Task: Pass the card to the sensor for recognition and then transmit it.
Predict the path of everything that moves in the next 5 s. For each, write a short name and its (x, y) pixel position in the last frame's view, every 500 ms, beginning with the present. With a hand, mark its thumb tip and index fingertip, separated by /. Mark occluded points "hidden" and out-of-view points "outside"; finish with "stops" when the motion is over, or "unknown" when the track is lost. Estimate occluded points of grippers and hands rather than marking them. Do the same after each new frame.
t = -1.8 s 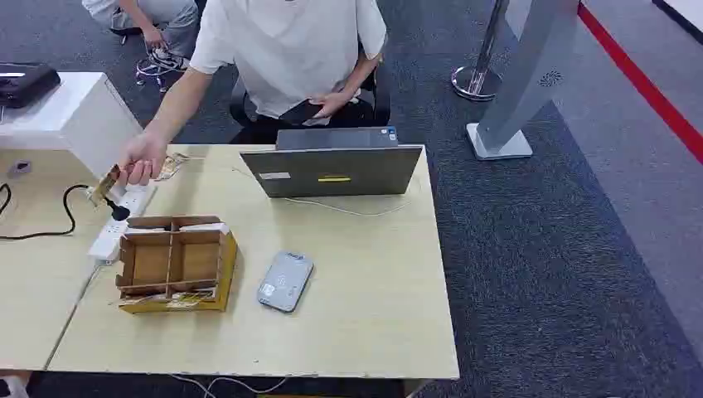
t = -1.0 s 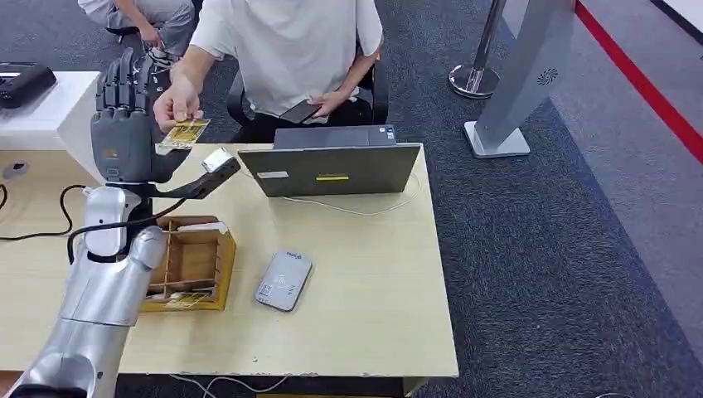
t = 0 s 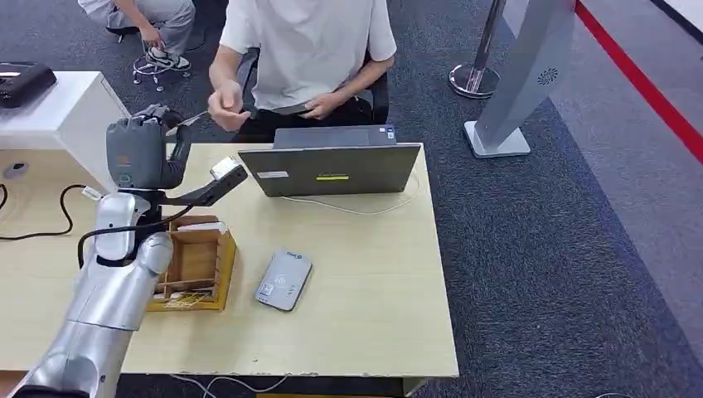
yellow printed card: (187, 122) (196, 137) (228, 194) (255, 239) (265, 253) (276, 268) (279, 276) (279, 245) (255, 159) (236, 107) (202, 122)
gray robot hand: (183, 126)/(178, 117) (196, 140)/(186, 132) (228, 197)/(224, 186) (255, 242)/(254, 230) (266, 254)/(265, 242) (277, 270)/(279, 258) (283, 280)/(284, 267) (283, 248)/(283, 237) (255, 164)/(251, 153) (238, 112)/(234, 93) (255, 138)/(245, 92)
human hand on the left: (227, 106)/(238, 124) (335, 135)/(328, 145) (335, 133)/(330, 144) (337, 129)/(336, 142) (341, 125)/(346, 139) (340, 126)/(346, 141) (340, 125)/(346, 141) (339, 126)/(346, 140) (315, 116)/(325, 129) (260, 102)/(262, 118) (204, 113)/(198, 126)

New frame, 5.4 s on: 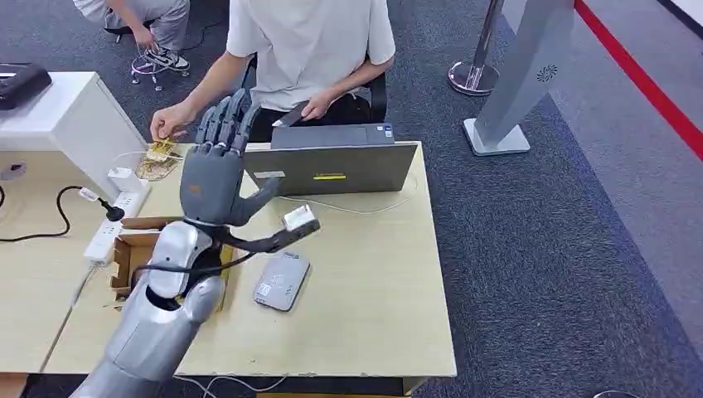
yellow printed card: (160, 151) (154, 161) (152, 169) (169, 166) (186, 163) stops
black smartphone: (291, 115) (292, 116) (290, 116) (277, 115) (265, 114) (253, 128) (253, 146) (254, 153) (256, 156) stops
white charging cable: (299, 201) (299, 201) (299, 201) (299, 201) (299, 201) (292, 218) (289, 227) stops
gray robot hand: (275, 183)/(256, 107) (251, 256)/(247, 187) (229, 315)/(234, 252) (208, 319)/(203, 256) (188, 323)/(172, 259) (196, 313)/(180, 251) (201, 310)/(185, 248) (197, 309)/(179, 248) (186, 305)/(171, 256) (169, 294)/(160, 274) (165, 290)/(161, 278)
human hand on the left: (164, 135)/(155, 140) (162, 146)/(149, 154) (165, 154)/(149, 163) (187, 148)/(175, 156) (209, 143)/(201, 148) (205, 169)/(197, 173) (225, 143)/(219, 150) (236, 136)/(231, 146) (241, 135)/(238, 148) (243, 133)/(244, 146) (241, 137)/(239, 150)
human hand on the right: (304, 110)/(303, 120) (304, 111)/(304, 120) (301, 110)/(302, 120) (287, 102)/(289, 118) (272, 95)/(277, 115) (256, 104)/(268, 124) (256, 122)/(270, 131) (269, 123)/(278, 129) (282, 122)/(288, 128) (290, 123)/(301, 129) (305, 123)/(313, 130)

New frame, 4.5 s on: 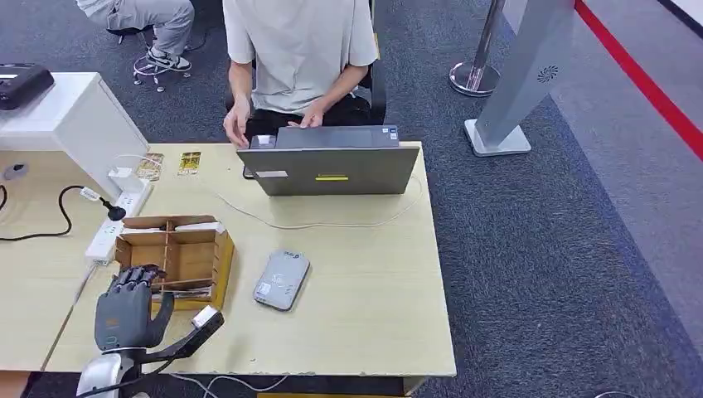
gray robot hand: (169, 294)/(160, 274) (165, 290)/(161, 278) (158, 284)/(159, 277) (148, 273)/(151, 267) (173, 278)/(157, 236) (179, 296)/(165, 243) (186, 314)/(173, 249) (184, 321)/(171, 253) (181, 322)/(168, 256) (184, 319)/(170, 253) (190, 319)/(176, 253)
human hand on the left: (243, 133)/(244, 146) (241, 137)/(239, 150) (231, 146)/(226, 159) (207, 164)/(199, 174) (198, 171)/(184, 193) (198, 187)/(174, 205) (198, 204)/(164, 217) (198, 209)/(159, 222) stops
human hand on the right: (290, 123)/(301, 129) (305, 123)/(313, 130) (313, 123)/(319, 131) stops

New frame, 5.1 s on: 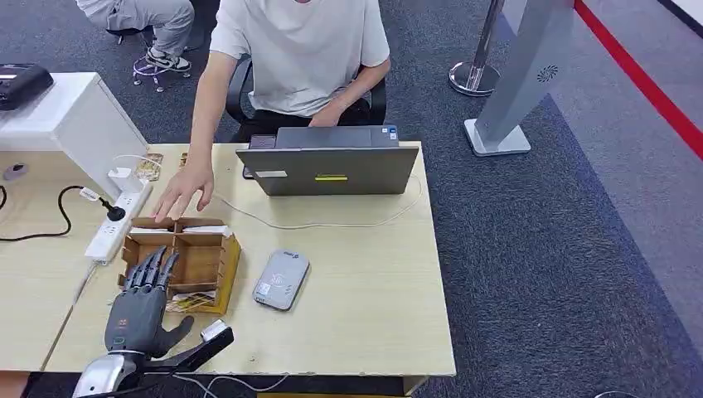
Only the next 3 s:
yellow printed card: (188, 301) (185, 297) (184, 290) (160, 255) (151, 178) (170, 128) (187, 136)
gray robot hand: (191, 319)/(177, 253) (183, 305)/(178, 279) (181, 295)/(179, 285) (162, 259)/(157, 249) (157, 180)/(151, 170) (176, 130)/(156, 98) (191, 140)/(152, 76)
human hand on the left: (199, 209)/(158, 221) (200, 210)/(157, 221) (201, 210)/(158, 221) (198, 203)/(164, 217) (185, 159)/(164, 174) (174, 124)/(163, 136) (176, 131)/(166, 141)

